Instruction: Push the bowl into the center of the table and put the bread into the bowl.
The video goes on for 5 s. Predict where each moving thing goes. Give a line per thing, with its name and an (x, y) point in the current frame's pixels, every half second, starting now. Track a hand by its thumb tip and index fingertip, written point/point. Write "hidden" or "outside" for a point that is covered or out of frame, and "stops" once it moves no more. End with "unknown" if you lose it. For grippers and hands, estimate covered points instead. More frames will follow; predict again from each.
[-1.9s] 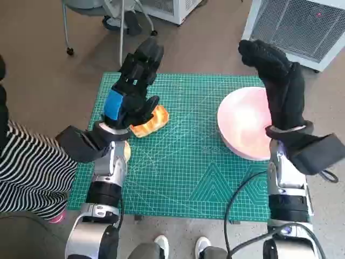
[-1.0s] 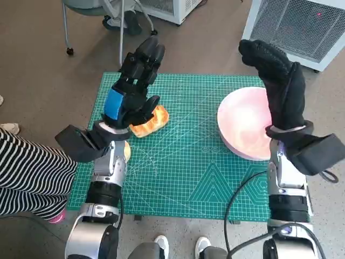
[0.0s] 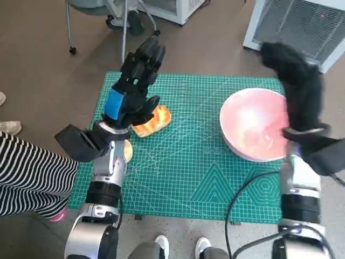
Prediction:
pink bowl: (258, 124) (258, 124) (258, 124) (258, 124) (251, 124) (235, 125) (219, 126) (203, 126) (200, 126) stops
left robot hand: (157, 98)/(155, 38) (156, 98)/(153, 40) (153, 97)/(148, 39) (150, 96)/(144, 39) (147, 97)/(140, 41) (143, 98)/(136, 43) (141, 99)/(133, 43) (138, 99)/(129, 43) (139, 100)/(130, 45) (145, 100)/(137, 44) (154, 99)/(151, 38)
right robot hand: (316, 66)/(276, 44) (339, 74)/(322, 51) (344, 86)/(337, 70) (342, 97)/(329, 89) (328, 99)/(304, 95) (307, 93)/(282, 89) (290, 89)/(265, 85) (273, 85)/(248, 81) (273, 77)/(247, 73) (292, 57)/(261, 47) (297, 63)/(258, 43)

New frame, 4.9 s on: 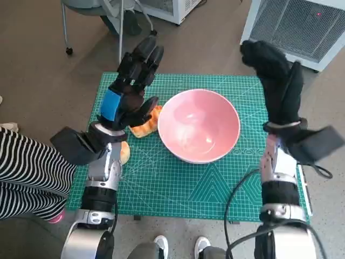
left robot hand: (156, 98)/(153, 37) (146, 102)/(144, 43) (136, 107)/(135, 48) (131, 112)/(132, 56) (144, 123)/(147, 75) (144, 127)/(151, 86) (141, 129)/(151, 91) (140, 132)/(151, 96) (141, 138)/(149, 103) (139, 137)/(146, 107) (138, 130)/(144, 105)
right robot hand: (298, 63)/(259, 43) (295, 64)/(256, 43) (292, 65)/(254, 44) (290, 66)/(253, 44) (295, 66)/(256, 44) (297, 67)/(258, 45) (300, 67)/(261, 44) (302, 66)/(263, 44) (302, 66)/(263, 44) (308, 66)/(267, 43) (309, 66)/(269, 43)

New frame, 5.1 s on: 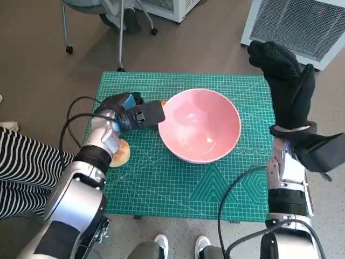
long striped bread loaf: (150, 115) (149, 115) (148, 116) (147, 107) (145, 77) (147, 56) (164, 68) (192, 97) (193, 108) (193, 120) (195, 126)
left robot hand: (138, 128)/(143, 104) (137, 127)/(142, 103) (136, 127)/(140, 102) (134, 118)/(137, 93) (129, 90)/(130, 65) (126, 71)/(128, 43) (146, 84)/(152, 50) (171, 106)/(185, 76) (173, 115)/(190, 83) (174, 125)/(195, 90) (168, 128)/(188, 82)

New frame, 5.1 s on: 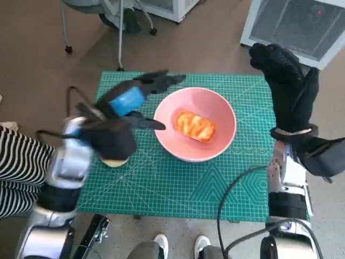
round bread bun: (115, 152) (115, 152) (115, 152) (115, 152) (115, 152) (115, 152) (118, 149) (130, 135) (156, 107) (186, 94) (188, 107)
left robot hand: (164, 127)/(184, 77) (119, 119)/(131, 60) (101, 141)/(120, 88) (106, 163)/(126, 120) (108, 169)/(128, 134) (108, 165)/(127, 136) (112, 159)/(129, 136) (124, 145)/(141, 123) (149, 120)/(167, 93) (179, 107)/(198, 80) (185, 119)/(207, 92)

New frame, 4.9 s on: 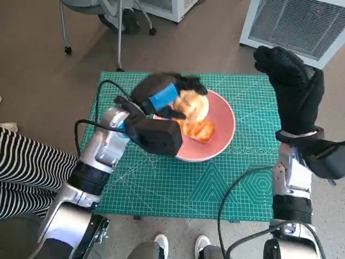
round bread bun: (190, 105) (183, 110) (189, 107) stops
left robot hand: (185, 117)/(206, 92) (185, 127)/(211, 90) (192, 110)/(204, 44) (189, 88)/(185, 9) (176, 91)/(171, 15) (168, 94)/(159, 20) (163, 94)/(149, 22) (160, 96)/(146, 22) (156, 99)/(143, 23) (152, 102)/(140, 24) (152, 104)/(143, 28)
right robot hand: (319, 70)/(278, 49) (326, 72)/(282, 47) (332, 70)/(287, 44) (318, 69)/(277, 44) (312, 70)/(272, 43) (314, 67)/(274, 39) (315, 67)/(274, 37) (316, 69)/(274, 38) (316, 71)/(274, 40) (316, 73)/(273, 42) (315, 76)/(273, 43)

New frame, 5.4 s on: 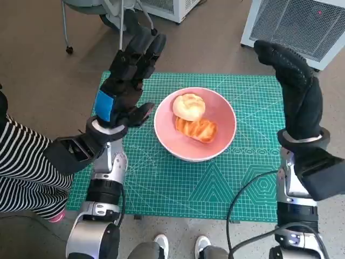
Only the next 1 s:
right robot hand: (315, 78)/(272, 45) (310, 79)/(269, 47) (305, 80)/(265, 48)

